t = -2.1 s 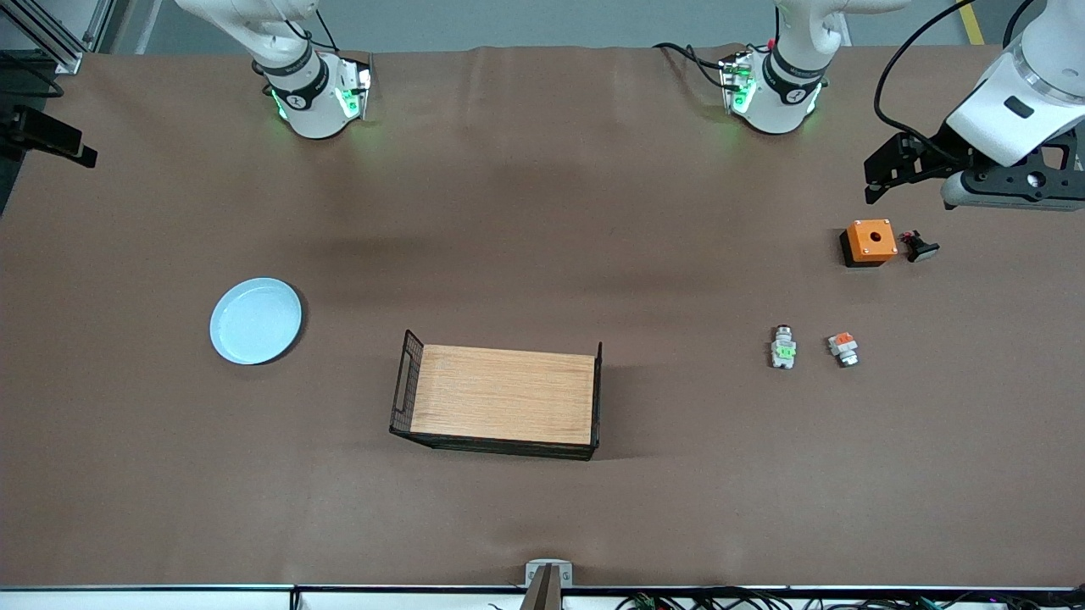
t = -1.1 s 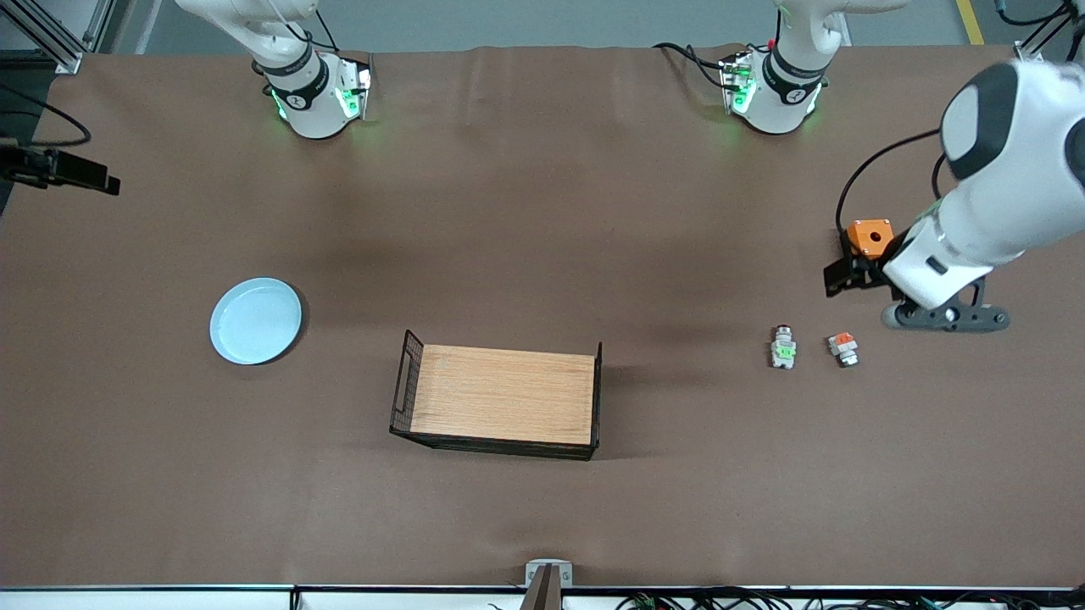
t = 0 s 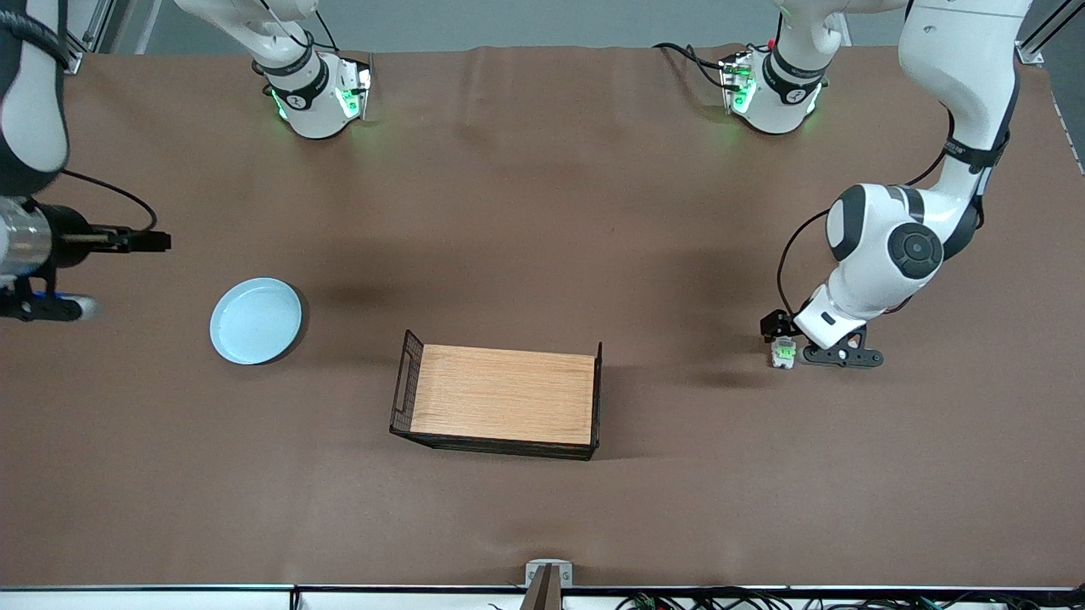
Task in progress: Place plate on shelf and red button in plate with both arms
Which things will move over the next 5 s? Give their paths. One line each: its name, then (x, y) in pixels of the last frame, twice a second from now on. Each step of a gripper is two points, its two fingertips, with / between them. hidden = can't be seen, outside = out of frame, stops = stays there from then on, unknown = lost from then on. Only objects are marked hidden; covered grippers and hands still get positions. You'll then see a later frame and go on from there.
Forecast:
red push button with grey-green body: (783, 347) (783, 347) (783, 347) (783, 347) (785, 343) (789, 324) (787, 311) (777, 302) (767, 297) (755, 297) (744, 293)
robot's left gripper: (768, 340)/(814, 343) (761, 348)/(805, 351) (764, 352)/(807, 355) (773, 356)/(793, 357) (769, 359)/(788, 358) (788, 330)/(809, 326) (788, 322)/(809, 315) (767, 317)/(787, 304) (766, 318)/(784, 303) (757, 318)/(772, 300) (747, 317)/(762, 297)
robot's right gripper: (109, 239)/(169, 243) (122, 261)/(174, 265) (142, 314)/(190, 307) (166, 331)/(209, 320) (187, 336)/(224, 317) (183, 350)/(217, 327) (194, 352)/(227, 330) (204, 346)/(233, 328) (209, 341)/(229, 328) (217, 336)/(224, 331) (223, 331)/(223, 330)

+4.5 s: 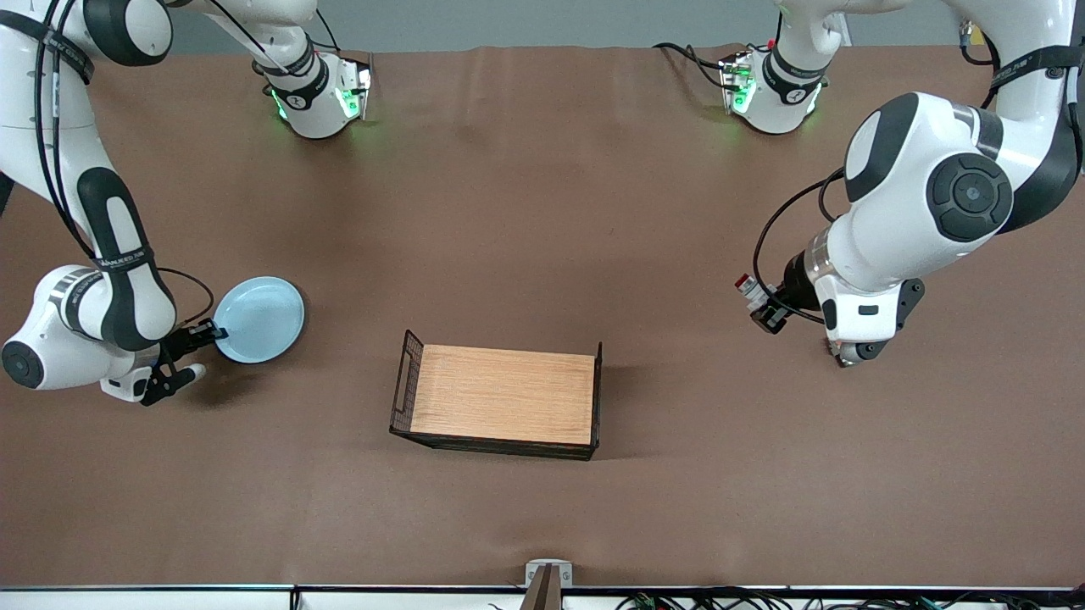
light blue plate: (259, 319) (263, 315) (261, 312) (251, 312) (249, 308) (261, 297) (284, 291) (343, 295) (399, 314) (450, 343) (476, 368)
red push button with grey-green body: (754, 297) (743, 293) (737, 292) (736, 298) (739, 302) (737, 302) (737, 302) (737, 302) (731, 297) (719, 289) (706, 278)
robot's left gripper: (757, 318)/(772, 300) (746, 317)/(760, 297) (740, 315)/(753, 294) (740, 322)/(752, 302) (746, 327)/(758, 306) (741, 325)/(753, 304) (742, 326)/(754, 305) (742, 326)/(754, 305) (743, 327)/(754, 305) (725, 313)/(734, 289) (712, 304)/(720, 279)
robot's right gripper: (217, 335)/(223, 332) (223, 330)/(224, 330) (222, 324)/(222, 324) (208, 320)/(208, 320) (202, 313)/(202, 312) (206, 291)/(207, 291) (233, 274)/(234, 274) (279, 264)/(280, 264) (343, 280)/(345, 280) (411, 305)/(412, 305) (441, 323)/(441, 324)

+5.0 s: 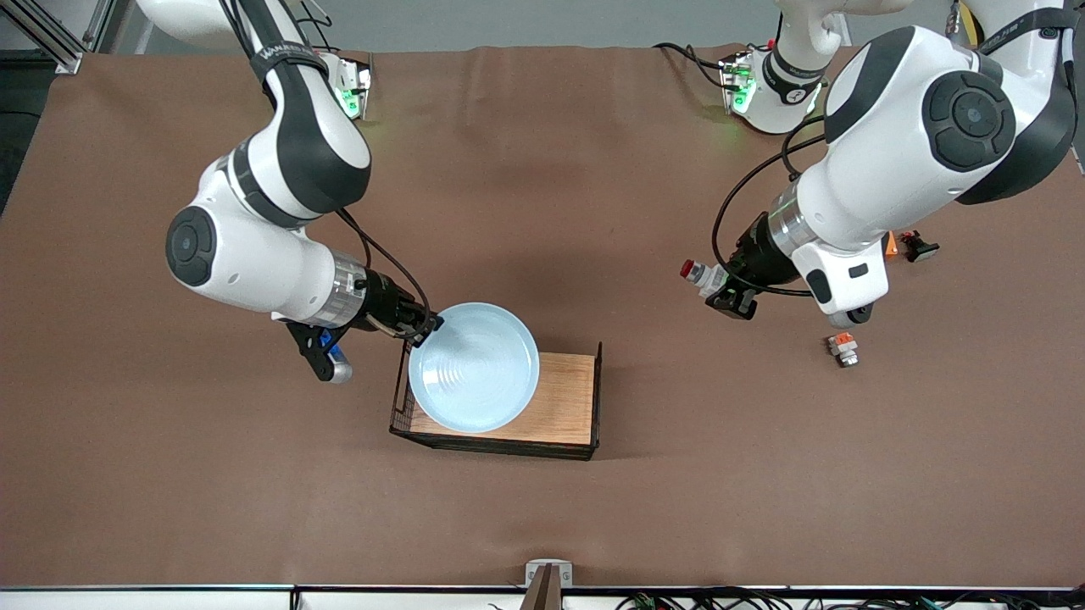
light blue plate: (475, 368) (492, 375) (497, 378) (503, 379) (502, 371) (500, 378) (503, 381) stops
red push button with grey-green body: (707, 278) (682, 282) (660, 300) (639, 317) (632, 320) (627, 320) (611, 322) (595, 323) (576, 327) (551, 338) (537, 352)
robot's left gripper: (712, 304)/(721, 279) (688, 305)/(695, 280) (669, 328)/(671, 302) (648, 342)/(648, 316) (640, 344)/(641, 318) (638, 344)/(639, 318) (633, 343)/(634, 317) (619, 347)/(620, 321) (584, 349)/(586, 325) (563, 357)/(566, 334) (542, 372)/(546, 350)
robot's right gripper: (440, 322)/(440, 323) (463, 328)/(464, 329) (465, 335)/(466, 335) (475, 335)/(476, 336) (473, 323)/(474, 324) (473, 333)/(474, 334) (474, 344)/(475, 345) (473, 346)/(475, 348) (468, 349)/(472, 354) (459, 339)/(474, 363) (435, 292)/(458, 336)

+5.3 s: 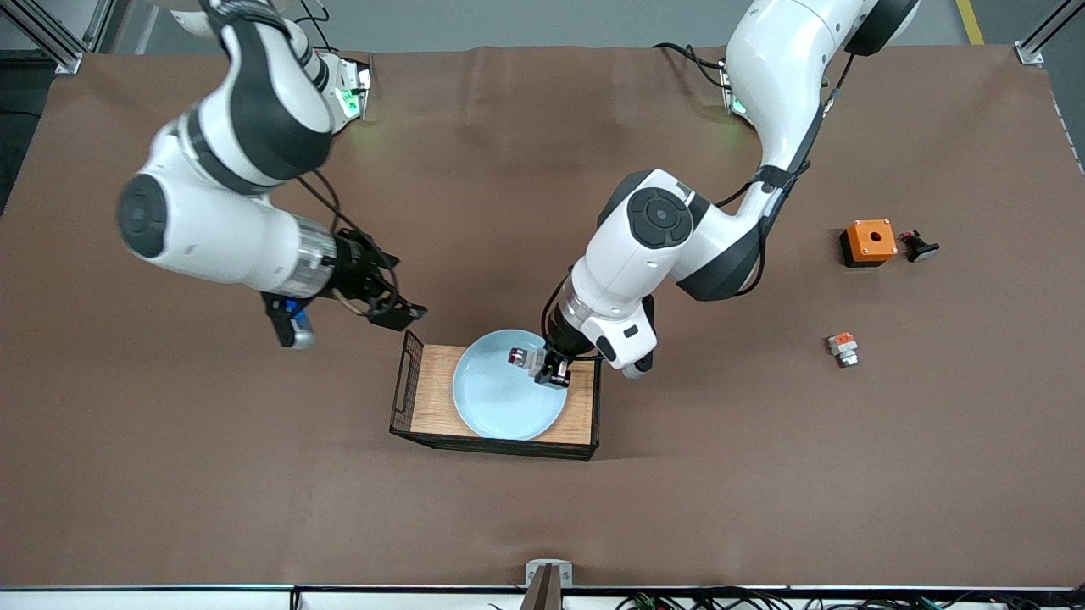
robot's left gripper: (539, 381)/(543, 359) (528, 383)/(532, 361) (526, 386)/(530, 365) (524, 395)/(534, 354) (546, 380)/(566, 335) (656, 377)/(693, 335) (773, 342)/(828, 324) (834, 318)/(896, 317) (859, 255)/(926, 256) (875, 219)/(944, 220) (863, 192)/(932, 196)
robot's right gripper: (392, 264)/(418, 309) (255, 244)/(301, 271) (126, 237)/(184, 243) (60, 203)/(131, 200) (23, 163)/(103, 158) outside/(73, 105) outside/(81, 100) outside/(79, 99) outside/(79, 129) (25, 129)/(103, 125) (32, 140)/(107, 136)

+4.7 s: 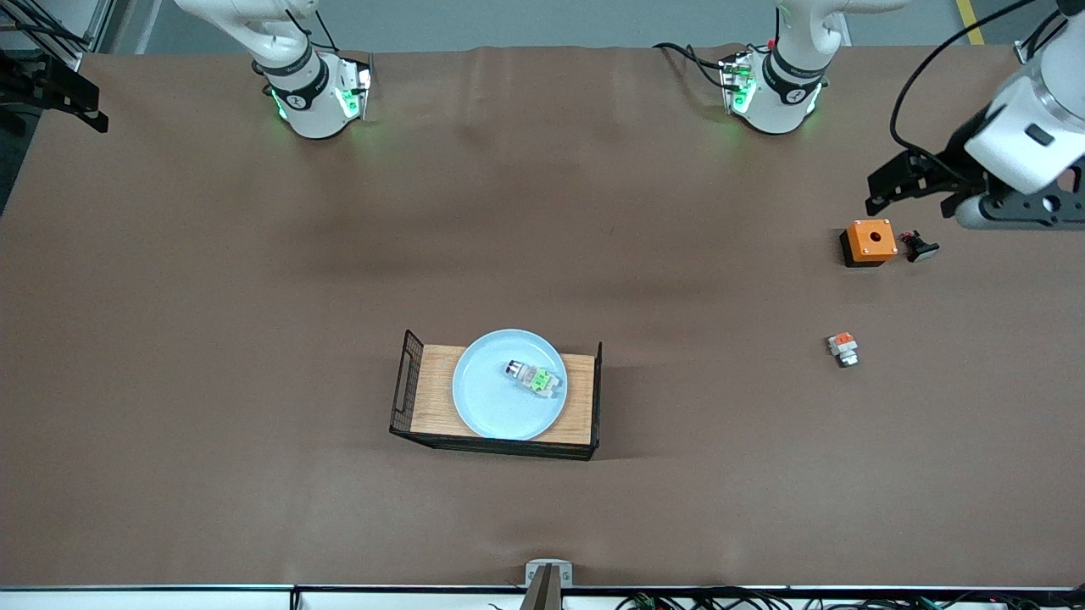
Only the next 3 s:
robot's left gripper: (870, 210)/(939, 212) (861, 192)/(930, 196) (868, 188)/(939, 191) (864, 176)/(935, 180) stops
robot's right gripper: (28, 131)/(105, 127) (35, 142)/(110, 138) (71, 163)/(138, 156) (57, 160)/(126, 153) (31, 159)/(102, 155) stops

